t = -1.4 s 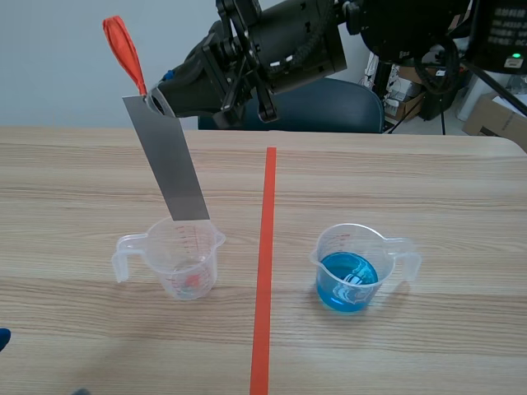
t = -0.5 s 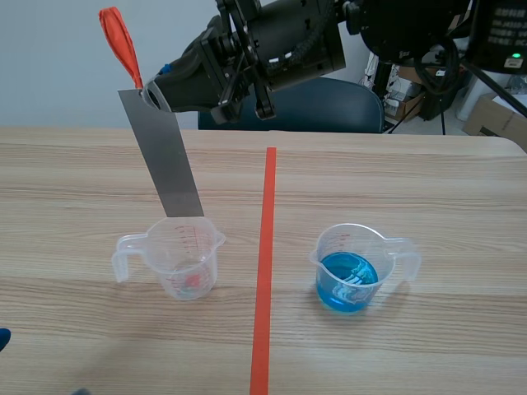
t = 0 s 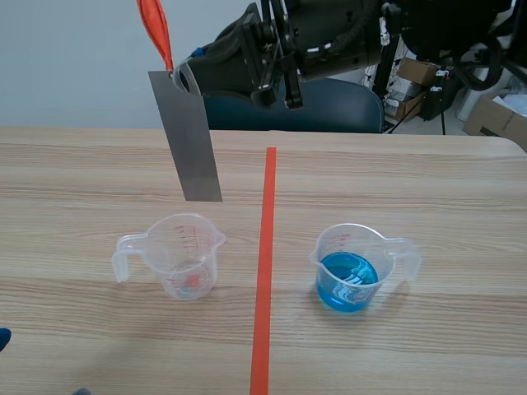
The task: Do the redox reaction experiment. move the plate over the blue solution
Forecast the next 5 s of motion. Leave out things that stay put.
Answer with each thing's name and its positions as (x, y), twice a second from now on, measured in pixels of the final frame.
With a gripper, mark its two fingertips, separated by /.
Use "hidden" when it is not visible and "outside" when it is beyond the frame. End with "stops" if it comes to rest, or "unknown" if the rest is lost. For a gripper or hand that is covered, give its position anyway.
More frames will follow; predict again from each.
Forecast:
metal plate with orange tag: (184, 125) (247, 119) (310, 113) (355, 114) (372, 126) (389, 138) (400, 141) (399, 139) stops
robot's left gripper: (8, 342)/outside (8, 342)/outside (4, 341)/outside outside outside outside outside (17, 183)/(17, 183) (17, 197)/(17, 197) (110, 213)/(110, 213) (179, 210)/(179, 210)
robot's right gripper: (187, 69)/(188, 68) (268, 61)/(268, 60) (352, 43)/(353, 43) (370, 74)/(370, 73) (405, 92)/(405, 91) (419, 90)/(419, 89) (429, 88)/(429, 88) (429, 86)/(429, 85) stops

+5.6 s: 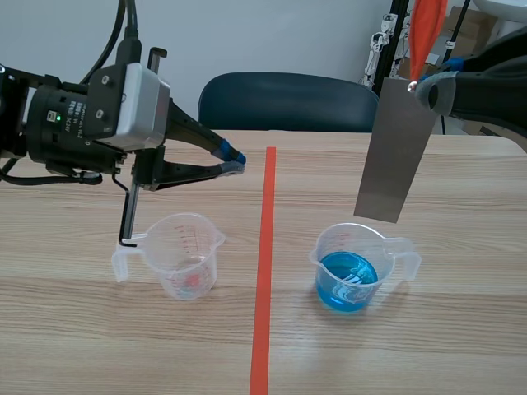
robot's left gripper: (238, 167)/(238, 167) (277, 143)/(277, 143) (304, 147)/(304, 147) (312, 153)/(312, 153) (312, 153)/(312, 153) (312, 153)/(312, 153) (310, 211)/(310, 211) (320, 211)/(320, 211) stops

